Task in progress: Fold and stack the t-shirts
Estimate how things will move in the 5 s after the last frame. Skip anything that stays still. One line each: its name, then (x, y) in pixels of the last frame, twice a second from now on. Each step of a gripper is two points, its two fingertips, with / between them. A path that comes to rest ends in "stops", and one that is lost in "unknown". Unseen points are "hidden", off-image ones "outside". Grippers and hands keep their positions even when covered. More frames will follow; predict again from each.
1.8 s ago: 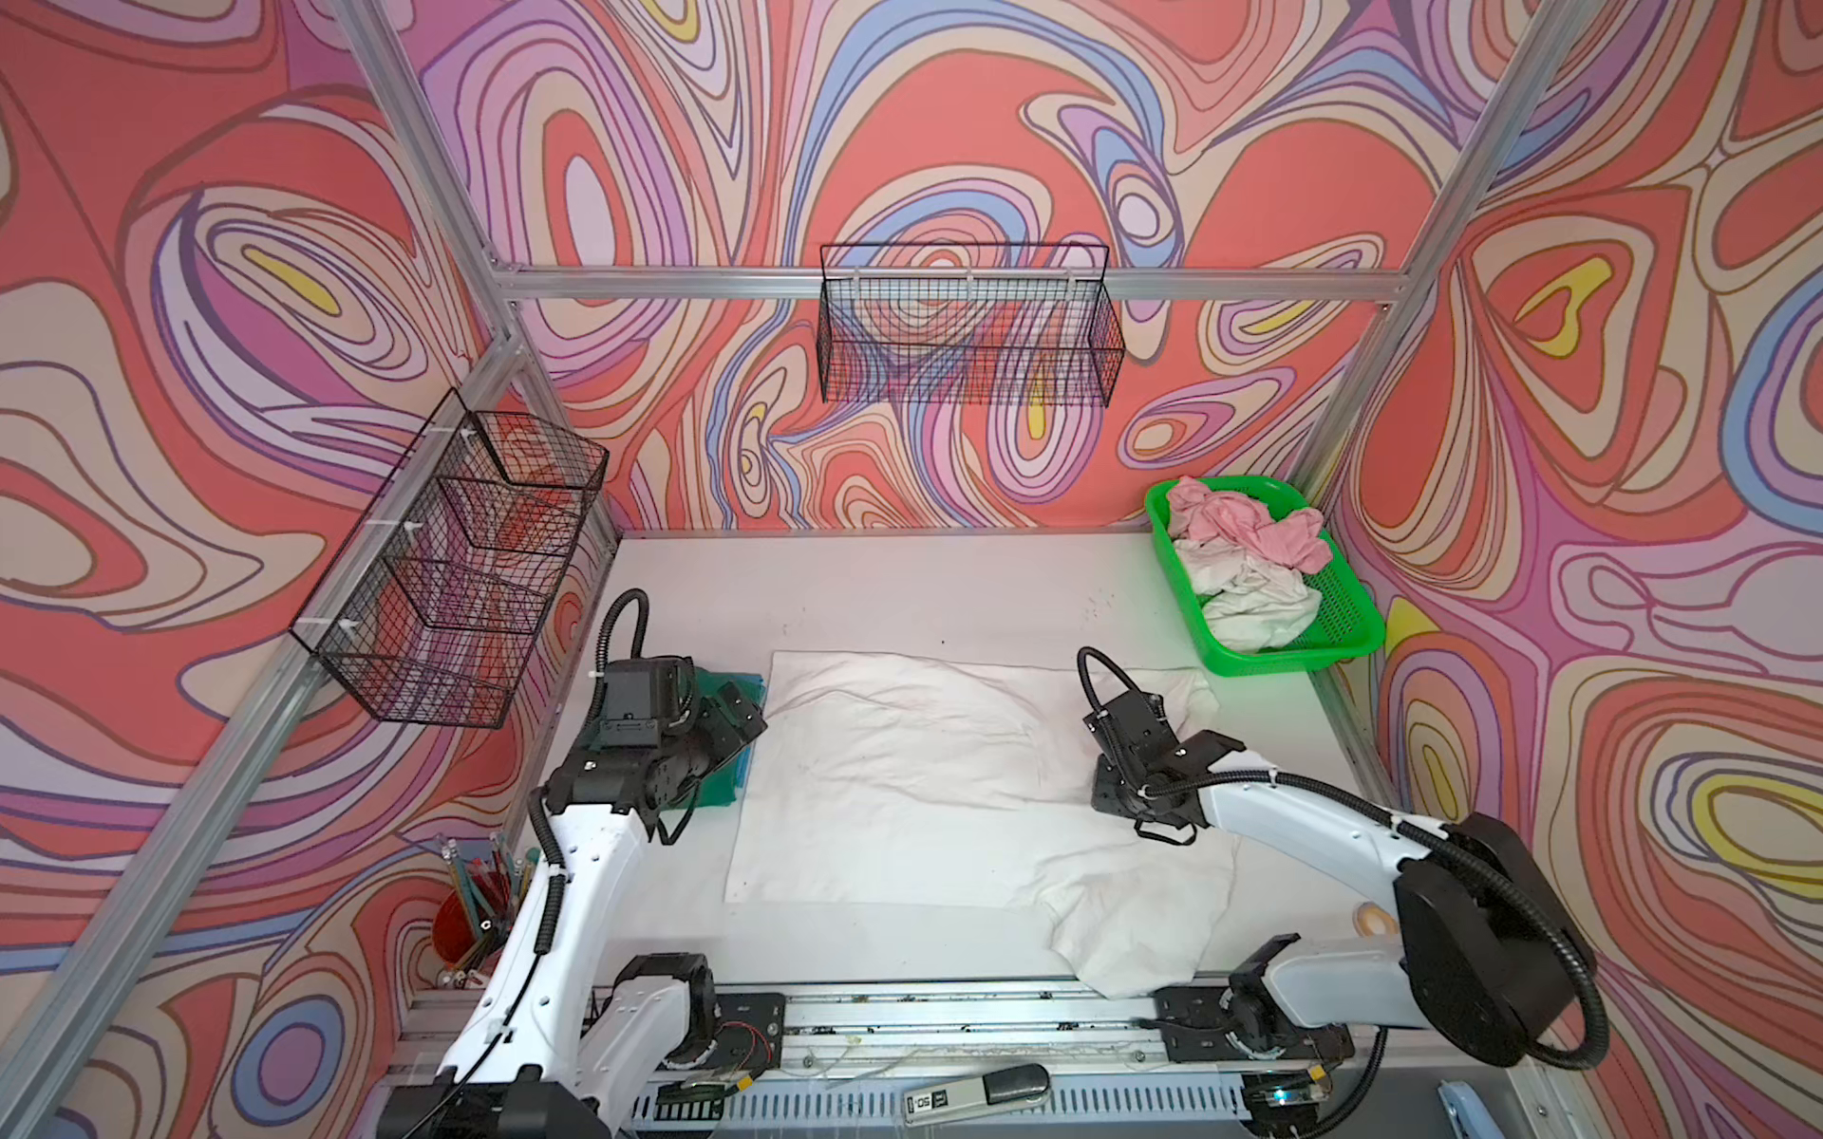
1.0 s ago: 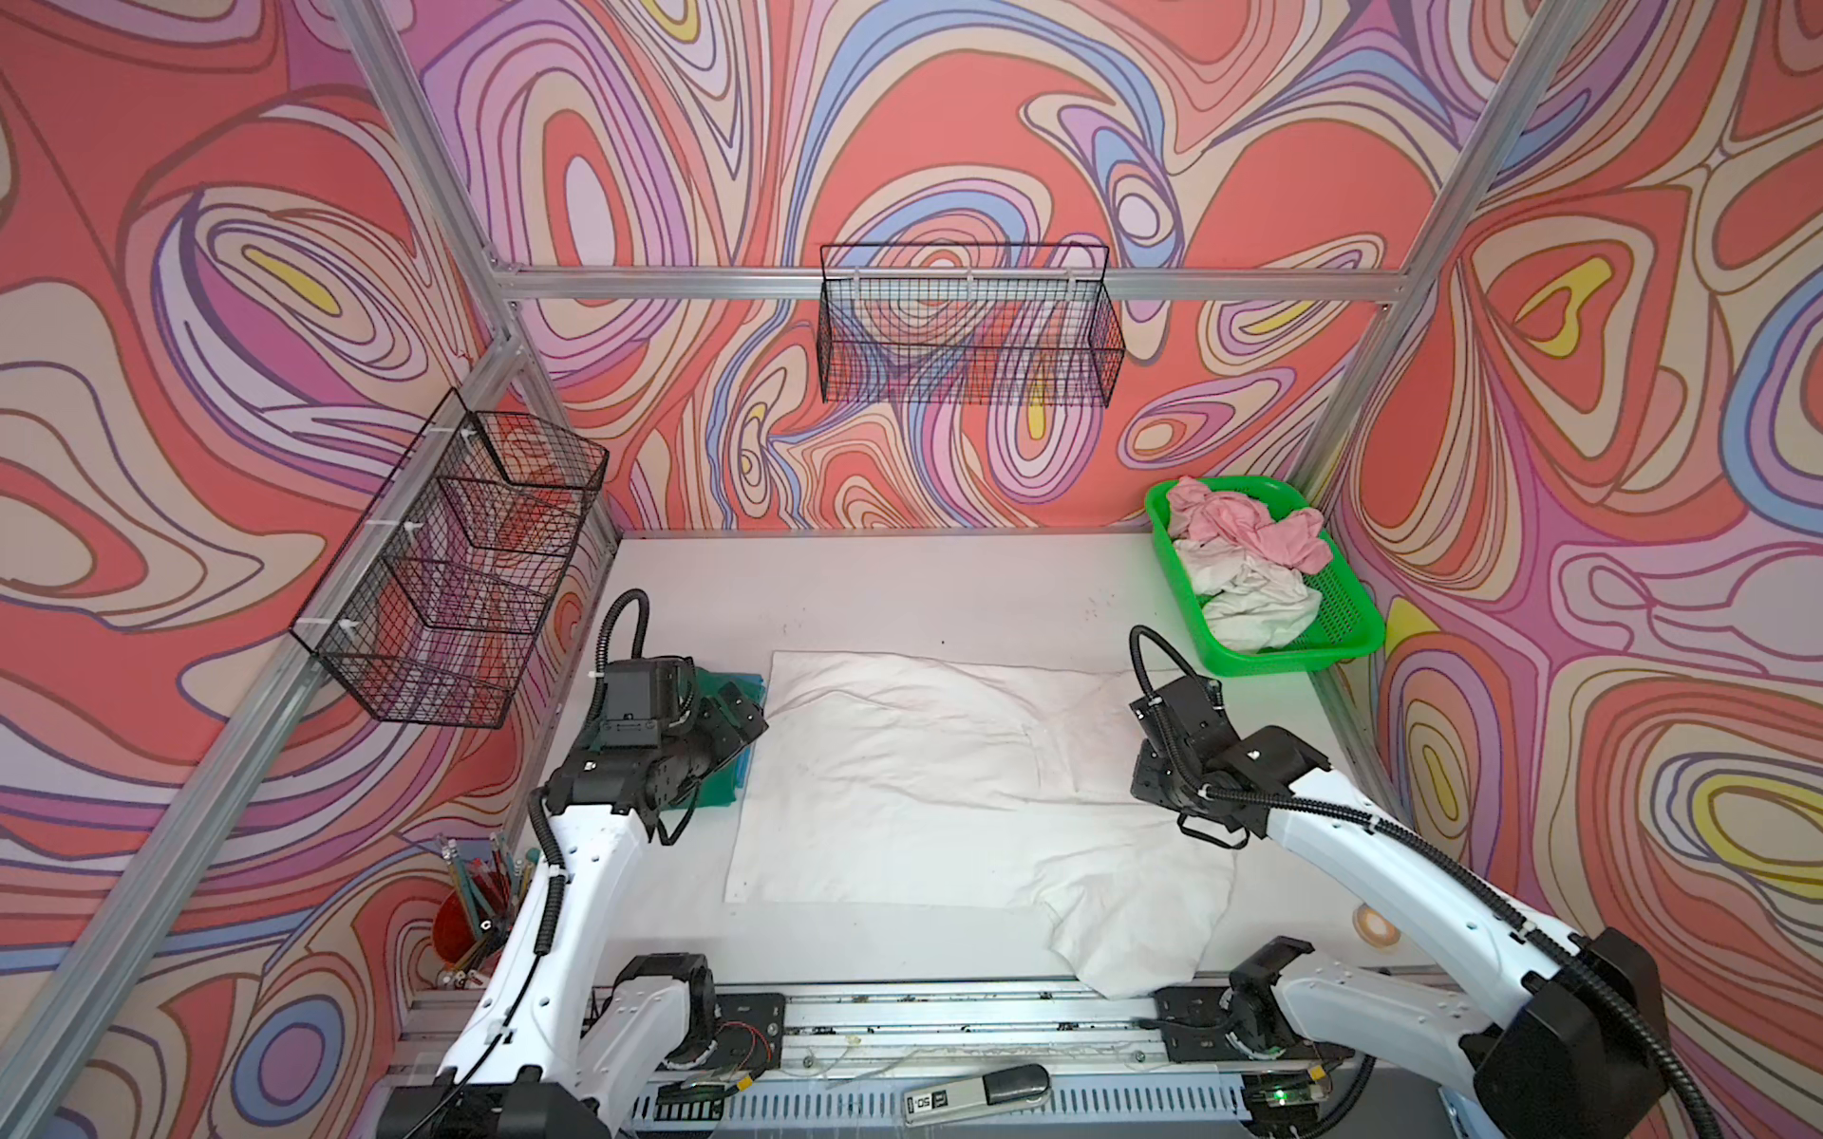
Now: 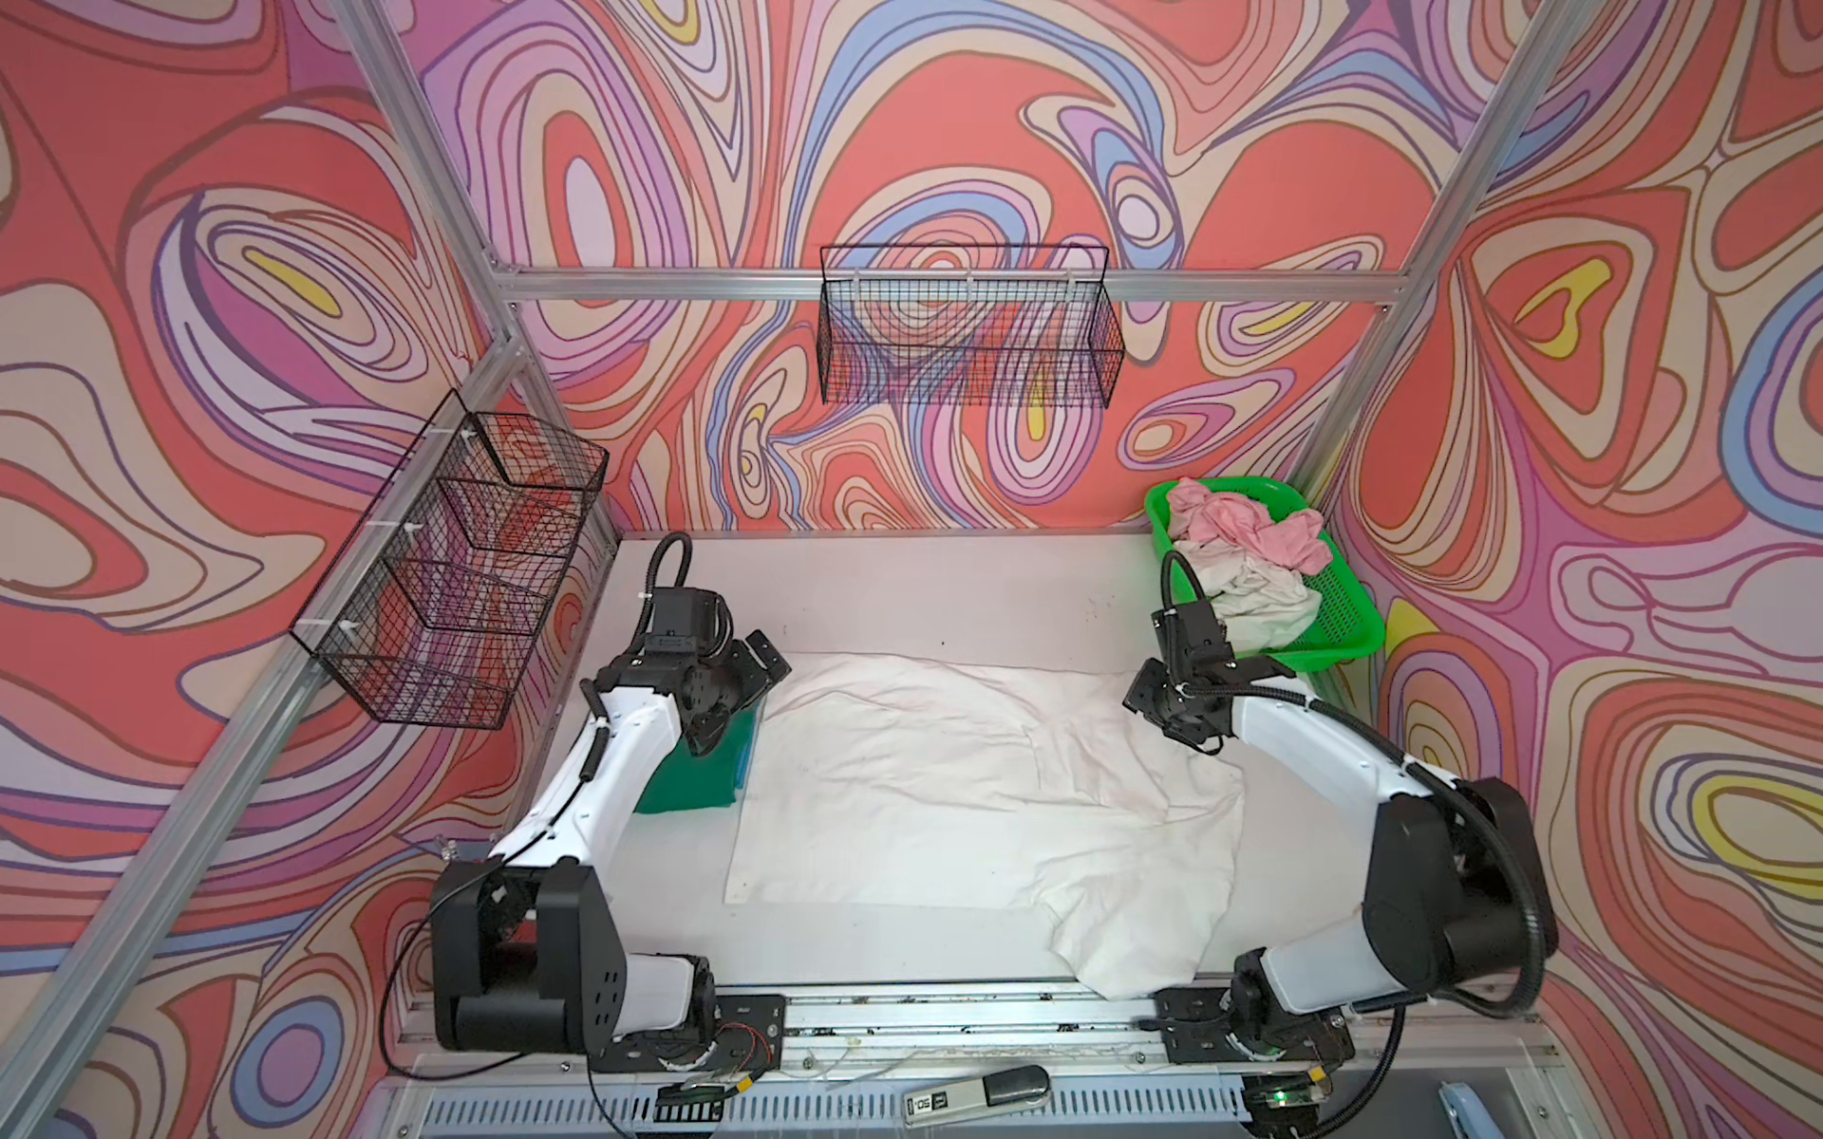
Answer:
white t-shirt: (988, 797) (988, 797) (988, 797) (988, 797) (988, 797) (988, 797) (988, 797) (988, 796) (988, 782) (987, 755) (986, 743)
robot's left gripper: (732, 711)/(784, 663) (777, 671)/(829, 633) (778, 693)/(832, 658) (768, 695)/(822, 661) (758, 700)/(811, 667) (750, 697)/(803, 662) (757, 685)/(808, 643) (802, 694)/(852, 656) (800, 683)/(850, 646) (787, 655)/(835, 619) (761, 656)/(810, 604)
robot's right gripper: (1133, 695)/(1165, 714) (1140, 685)/(1171, 703) (1138, 682)/(1169, 698) (1140, 675)/(1172, 694) (1147, 682)/(1177, 702) (1156, 673)/(1184, 694) (1160, 648)/(1190, 670) (1113, 680)/(1141, 700) (1111, 678)/(1140, 697) (1090, 640)/(1120, 658) (1125, 639)/(1171, 666)

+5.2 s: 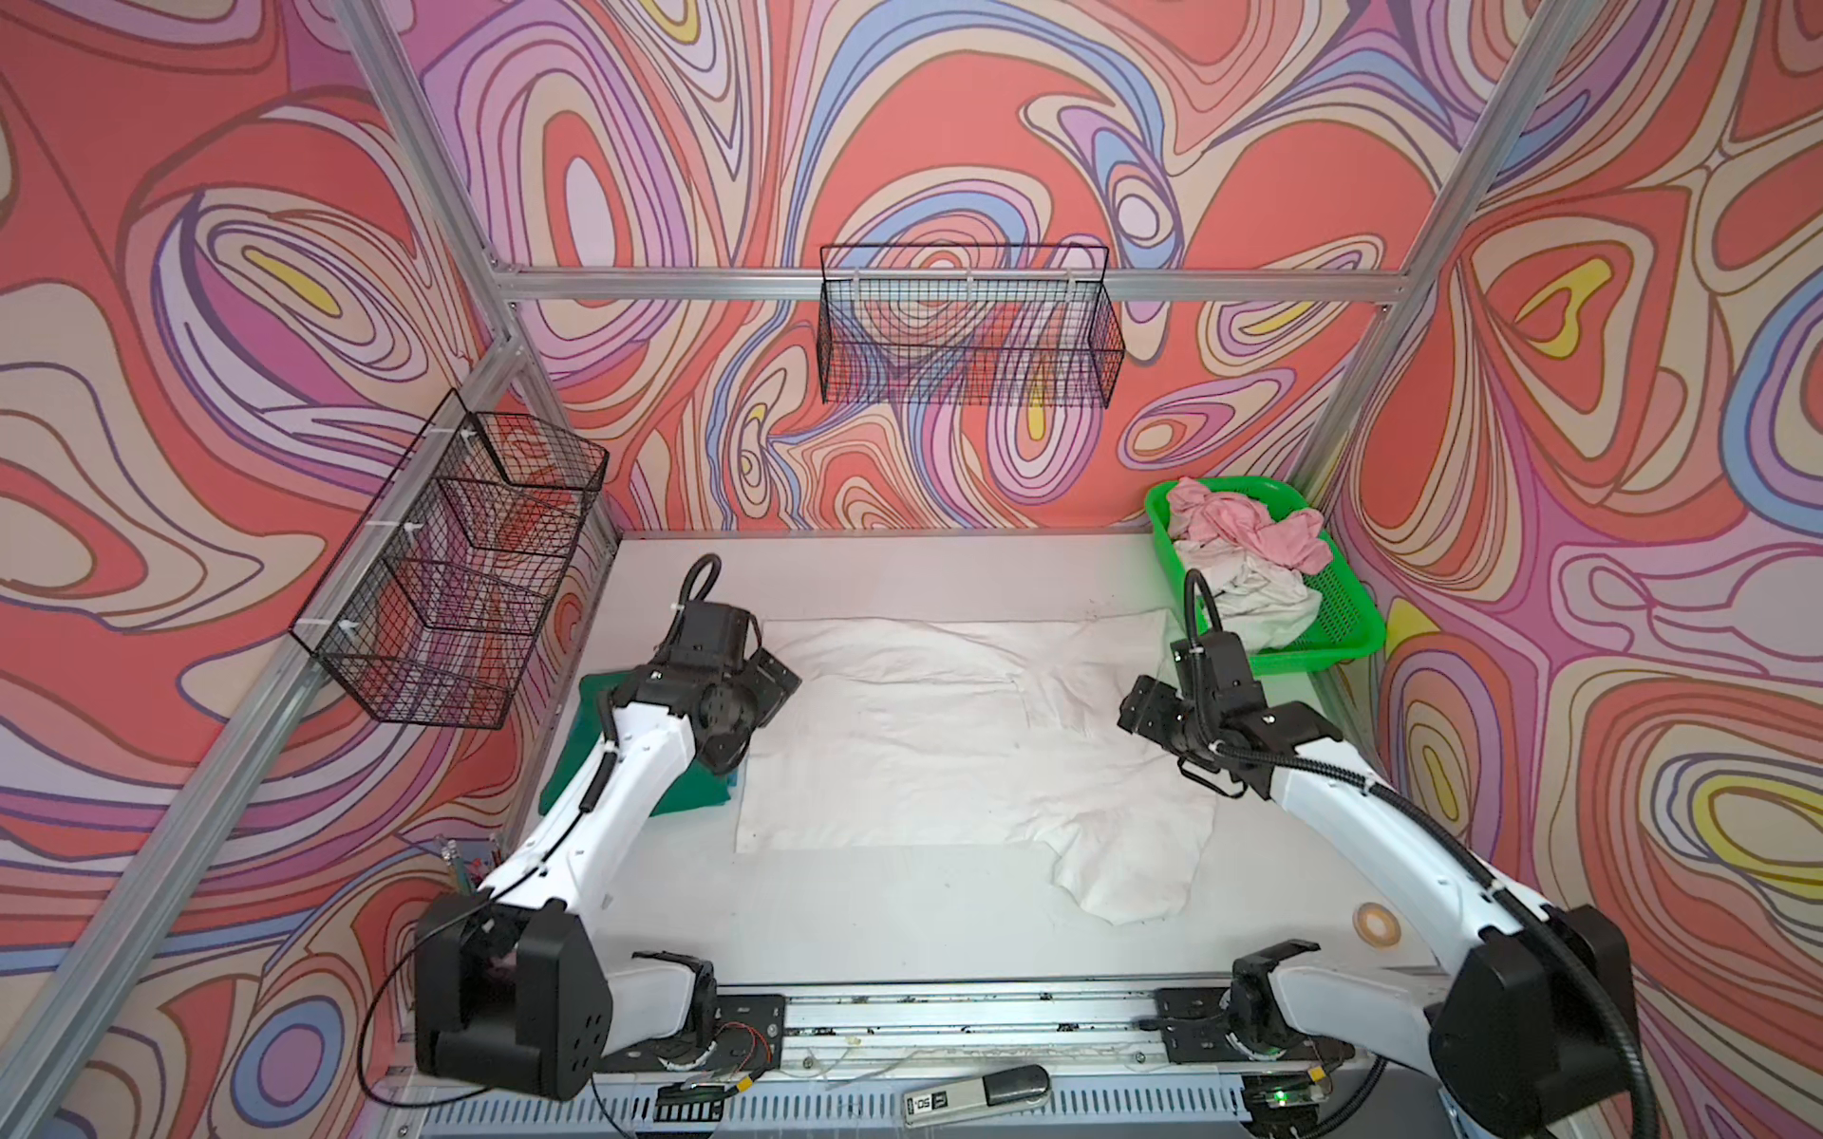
white t-shirt: (986, 743) (986, 743) (986, 743) (986, 743) (986, 742) (986, 741) (984, 735) (983, 727) (983, 716) stops
robot's left gripper: (738, 743)/(785, 684) (719, 867)/(759, 809) (739, 847)/(763, 817) (752, 839)/(752, 837) (757, 818)/(757, 818) (757, 815)/(757, 814) (756, 813)/(757, 812) (748, 809)/(749, 808) (744, 778)/(745, 777) (747, 737)/(747, 736) (753, 720)/(754, 719)
robot's right gripper: (1124, 704)/(1177, 730) (1139, 770)/(1196, 798) (1145, 781)/(1201, 810) (1135, 809)/(1187, 839) (1120, 885)/(1172, 917) (1122, 901)/(1155, 920) (1148, 884)/(1148, 884) (1183, 818)/(1183, 818) (1191, 770)/(1191, 770) (1171, 723)/(1171, 723) (1156, 699)/(1156, 699)

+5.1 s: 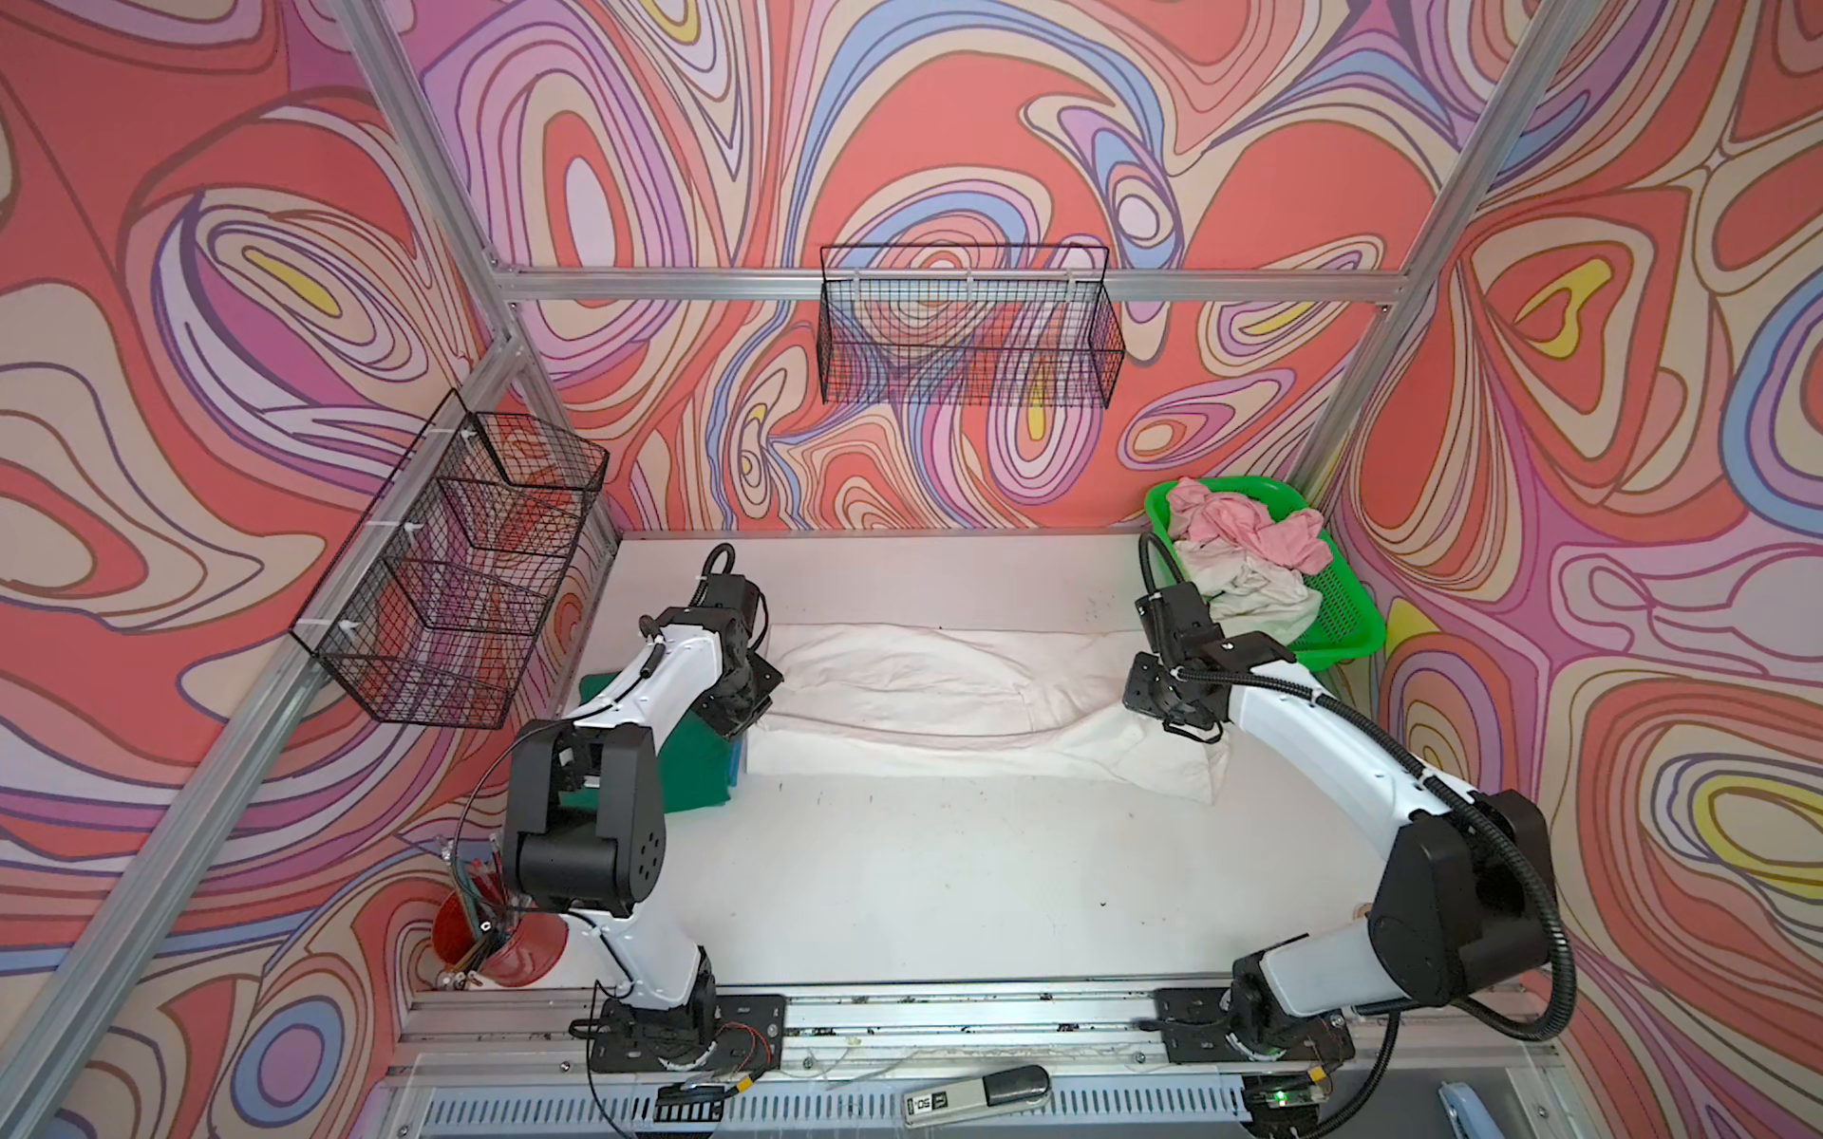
robot's left gripper: (754, 716)/(755, 715) (759, 704)/(760, 703) (761, 703)/(762, 702) (756, 703)/(765, 694) (740, 700)/(772, 669) (720, 733)/(762, 695) (719, 742)/(765, 702) (713, 756)/(770, 707) (701, 771)/(761, 722) stops
robot's right gripper: (1155, 697)/(1155, 697) (1149, 682)/(1149, 682) (1143, 678)/(1143, 678) (1137, 671)/(1137, 671) (1133, 675)/(1133, 675) (1120, 651)/(1120, 651) (1113, 663)/(1113, 663) (1099, 649)/(1129, 657) (1091, 711)/(1114, 721) (1081, 692)/(1081, 692) (1041, 657)/(1041, 657)

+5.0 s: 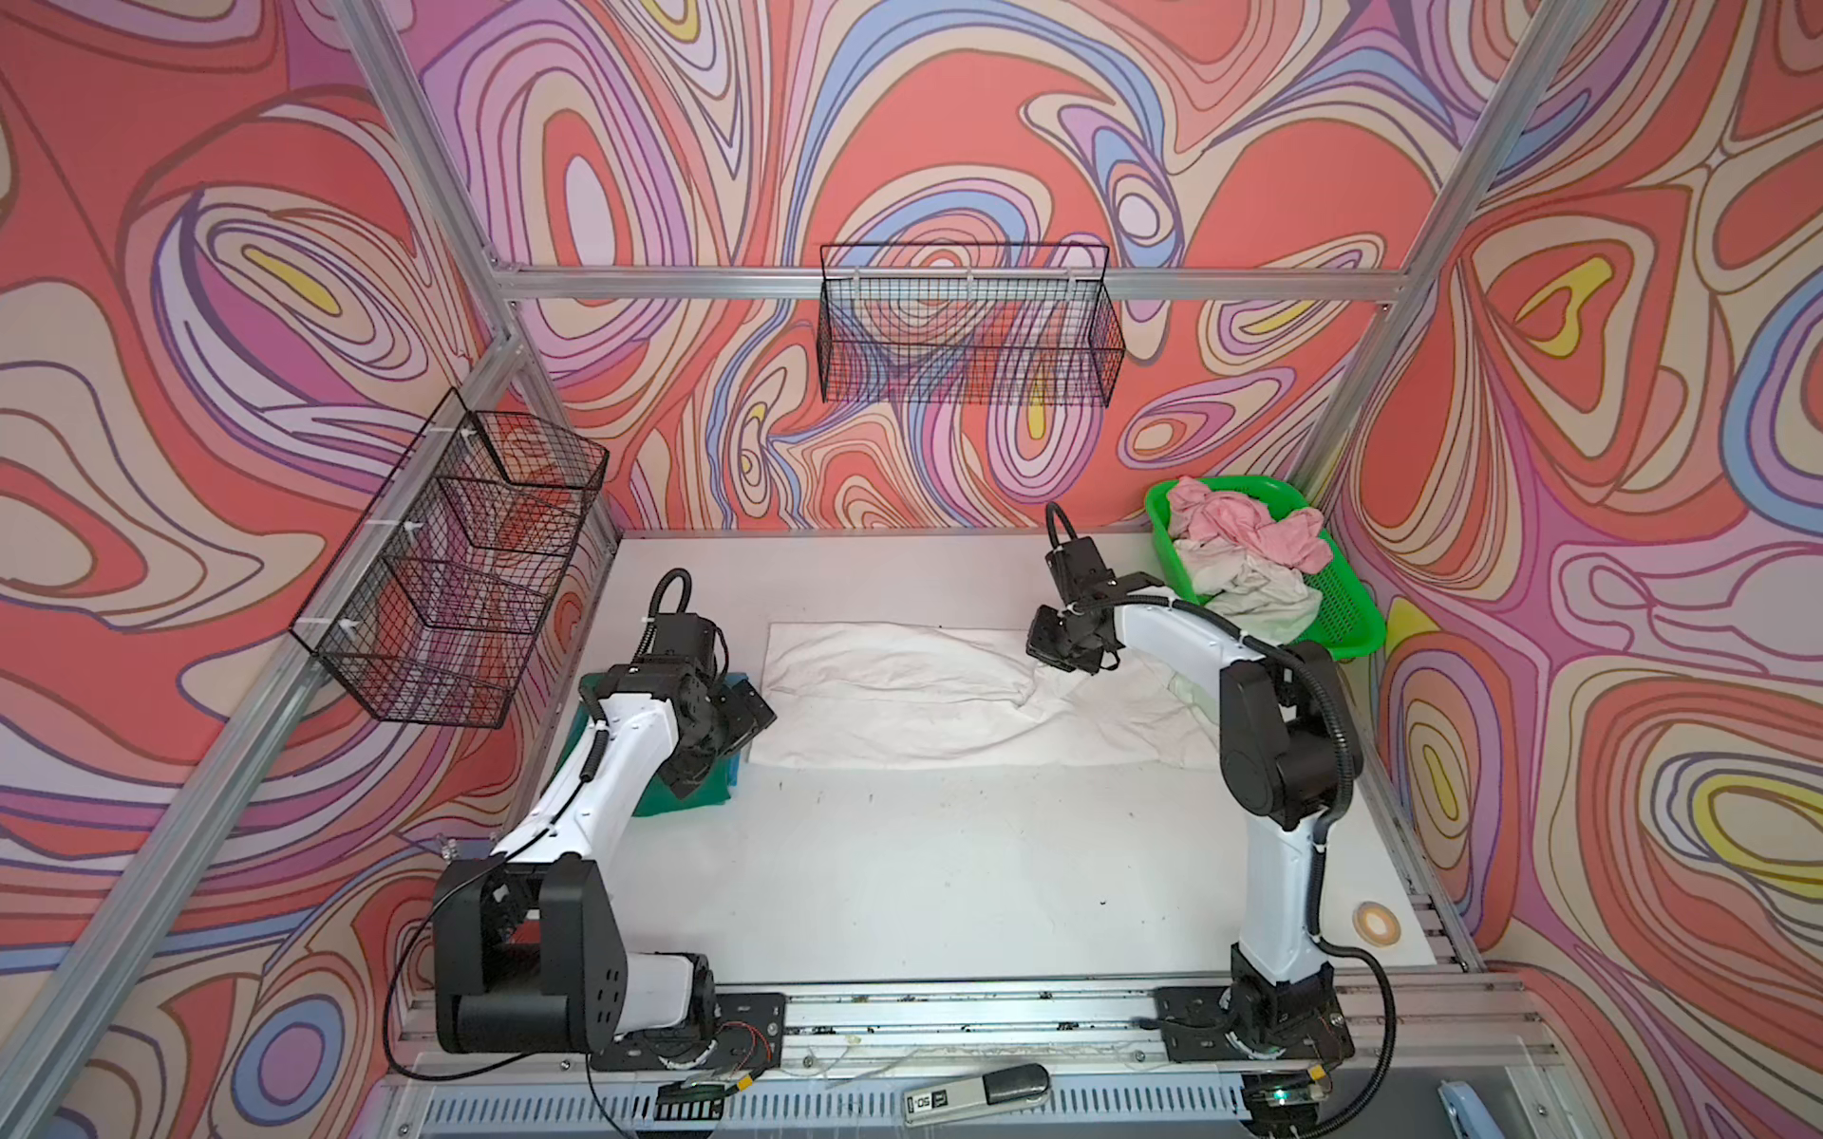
robot's left gripper: (703, 774)/(762, 724) (704, 775)/(762, 724) (705, 774)/(762, 724) (706, 775)/(764, 724) (706, 777)/(763, 726) (706, 777)/(762, 726) (706, 776)/(762, 724) (712, 785)/(767, 732) (749, 770)/(804, 721) (770, 687)/(823, 650) (771, 704)/(825, 675)
robot's right gripper: (1041, 657)/(1041, 657) (1016, 645)/(1028, 649) (1064, 624)/(1081, 630) (1079, 659)/(1088, 663) (1084, 624)/(1091, 627) (1081, 637)/(1092, 643) (1022, 649)/(1030, 653) (1129, 642)/(1163, 662) (1161, 681)/(1181, 697) (1089, 668)/(1110, 682) (1076, 671)/(1099, 683)

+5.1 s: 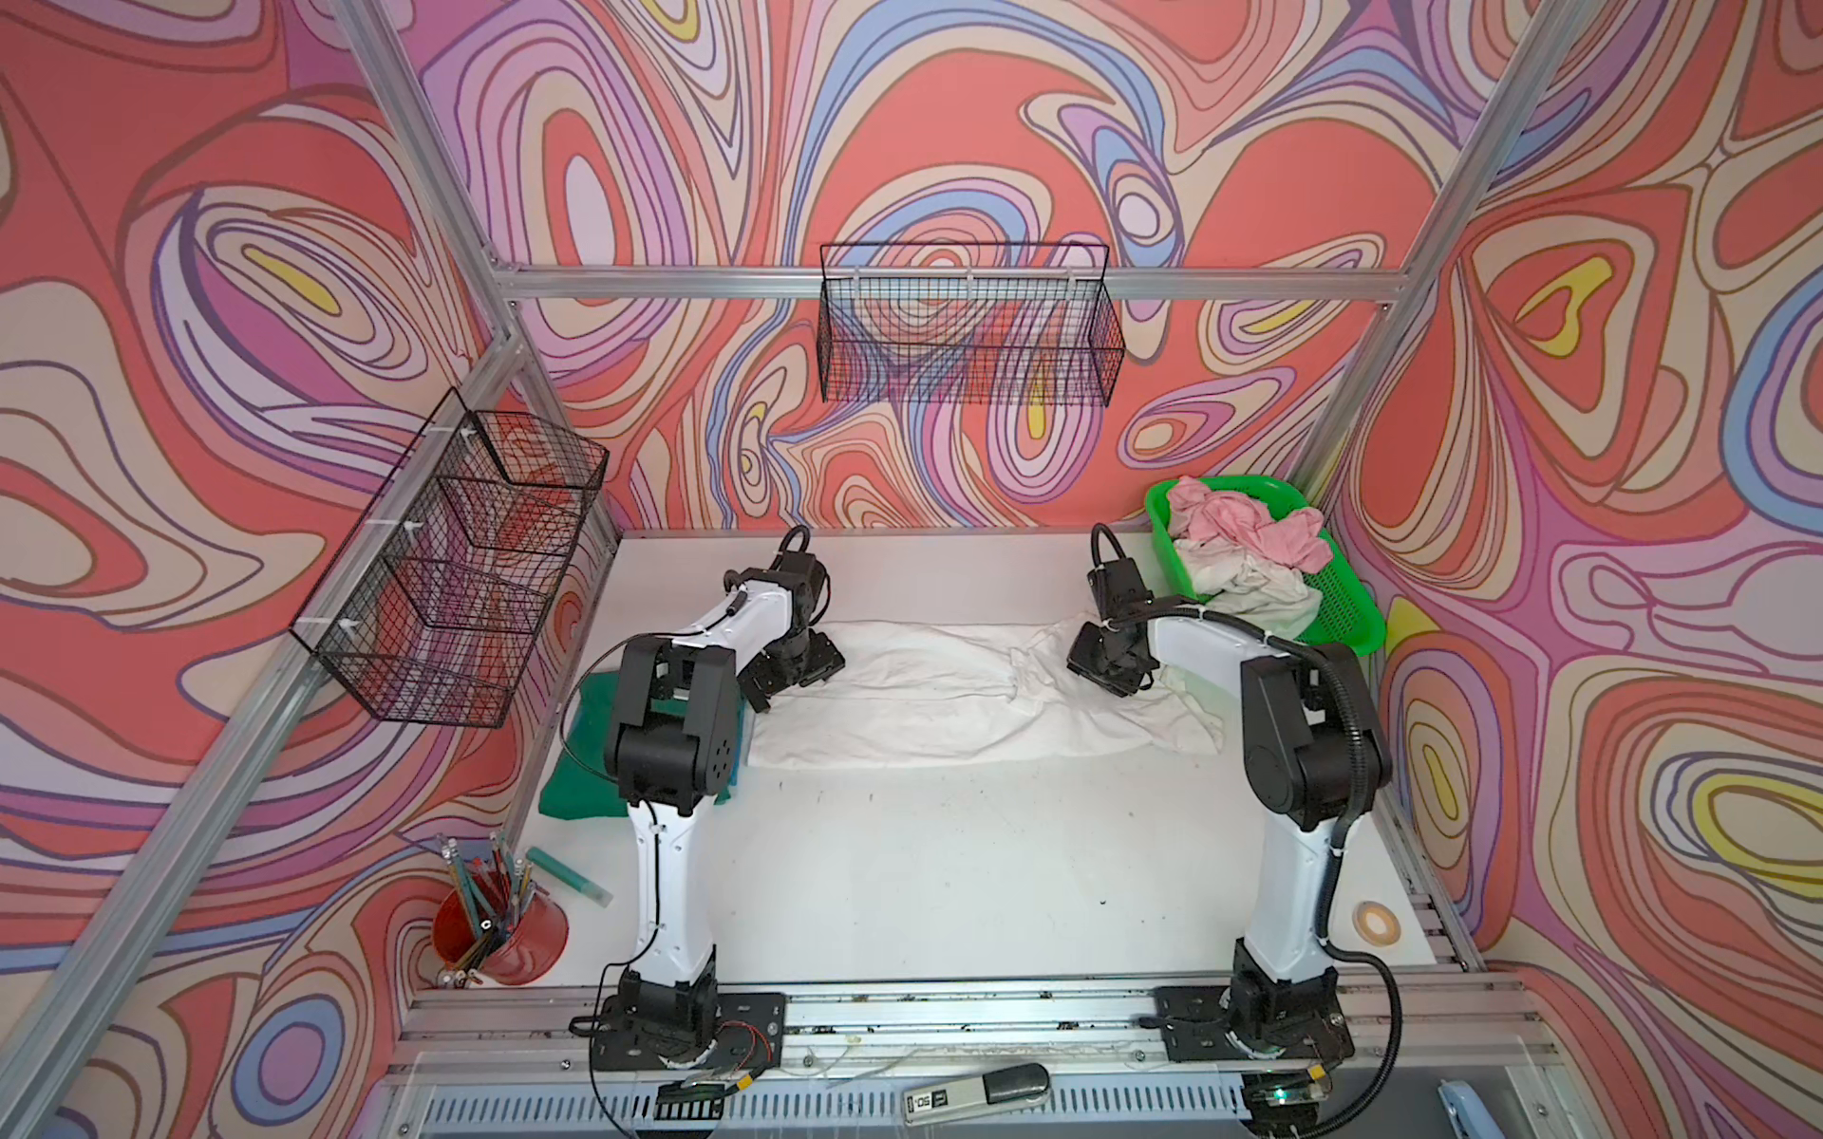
white t-shirt: (983, 692) (977, 698) (963, 706) (955, 722) (962, 756) (963, 775) (951, 770) (949, 764) (956, 747) (970, 749) (971, 749)
robot's left gripper: (770, 709)/(824, 679) (772, 736)/(827, 702) (775, 762)/(830, 725) (797, 820)/(857, 783) (851, 892)/(916, 856) (899, 902)/(971, 863) (809, 827)/(876, 792) (807, 862)/(871, 834) (870, 907)/(934, 878) (899, 912)/(965, 880) (796, 876)/(859, 839)
robot's right gripper: (1074, 669)/(1098, 682) (1067, 660)/(1091, 672) (1059, 652)/(1083, 661) (1027, 637)/(1052, 642) (999, 626)/(1026, 629) (1012, 615)/(1044, 619) (1033, 677)/(1064, 683) (1022, 662)/(1052, 667) (987, 629)/(1018, 630) (1018, 628)/(1059, 635) (998, 831)/(1033, 833)

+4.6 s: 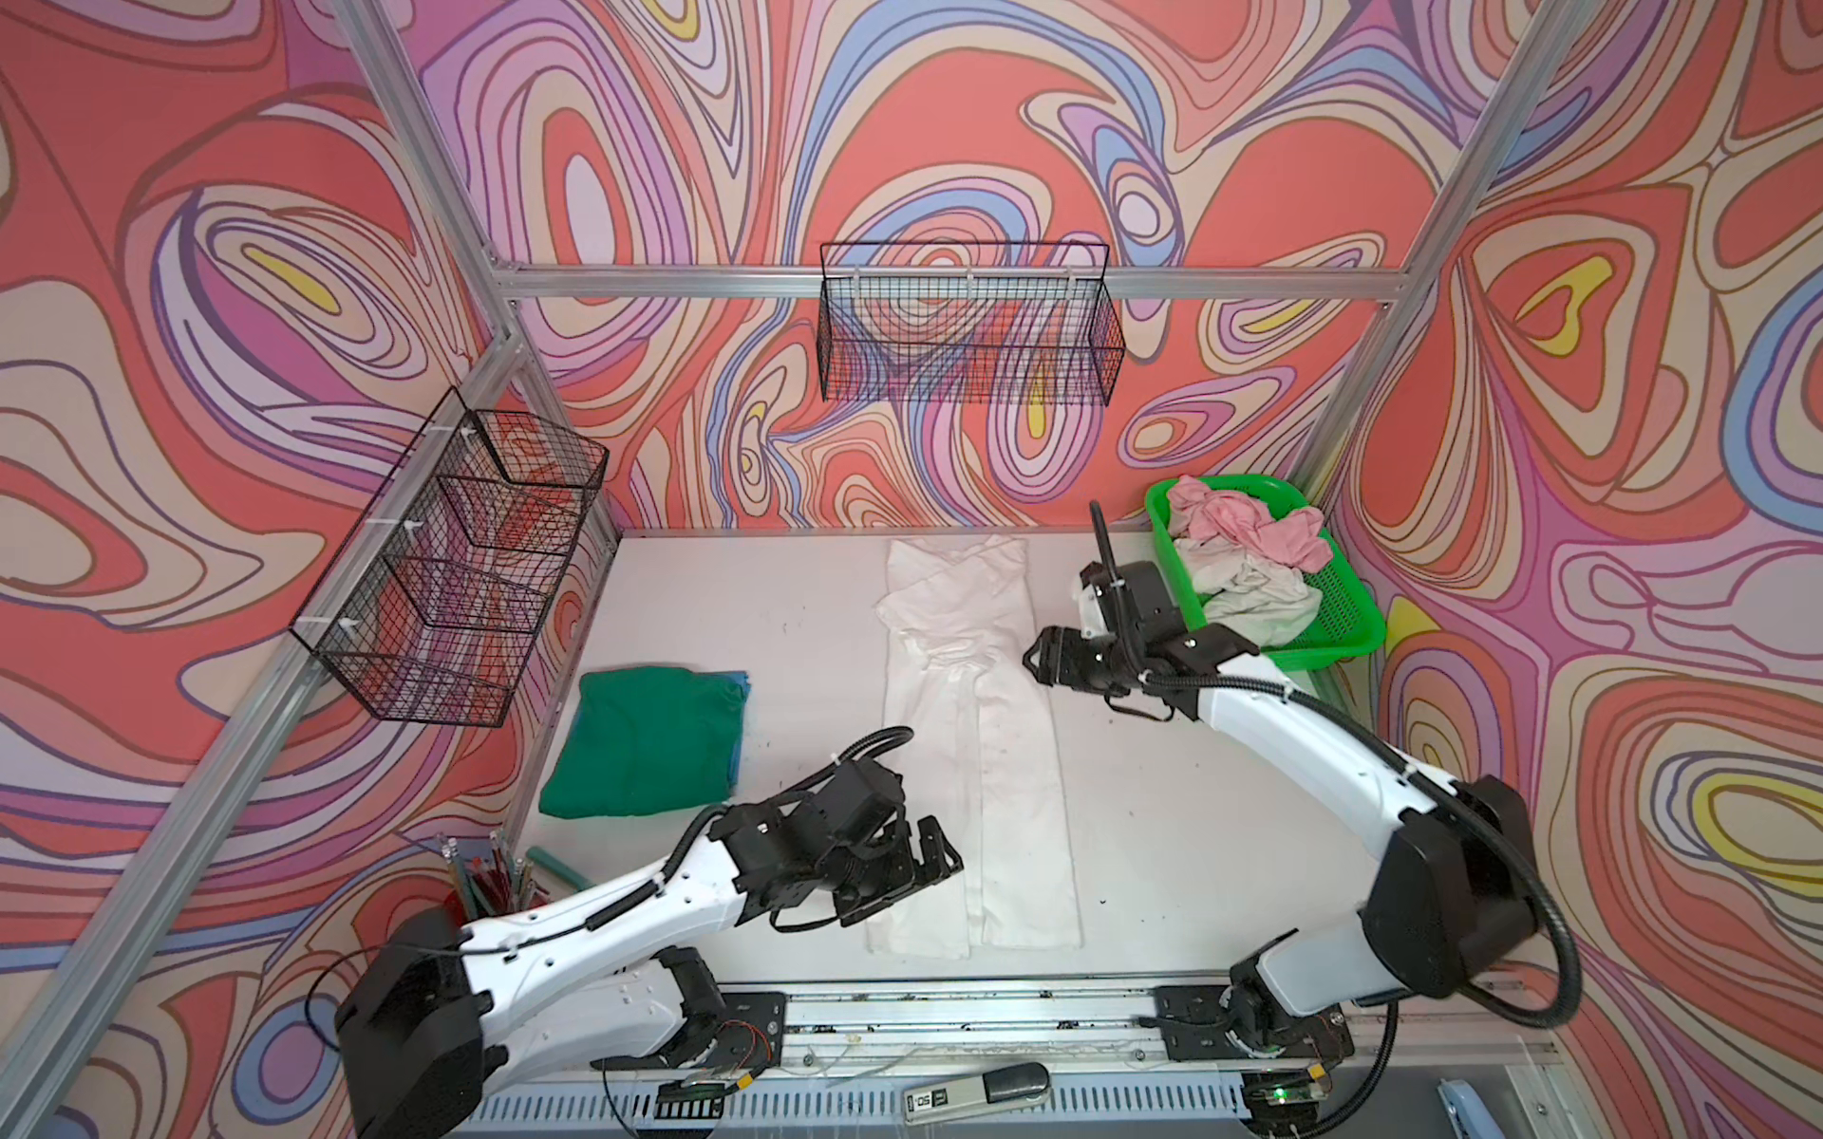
robot's left gripper: (894, 898)/(959, 866) (784, 882)/(849, 846) (762, 884)/(832, 849) (767, 882)/(836, 848) (768, 882)/(837, 849) (770, 882)/(838, 849) (770, 886)/(838, 853) (771, 886)/(839, 853) (772, 886)/(839, 853) (775, 893)/(842, 859) (791, 915)/(852, 877)
robot's right gripper: (1023, 662)/(1065, 670) (981, 849)/(1014, 848) (936, 746)/(956, 748) (943, 748)/(958, 748) (951, 750)/(952, 750) (962, 748)/(962, 748) (961, 754)/(978, 754) (945, 789)/(959, 789) (956, 796)/(957, 796) (976, 798)/(977, 797) (949, 818)/(966, 816)

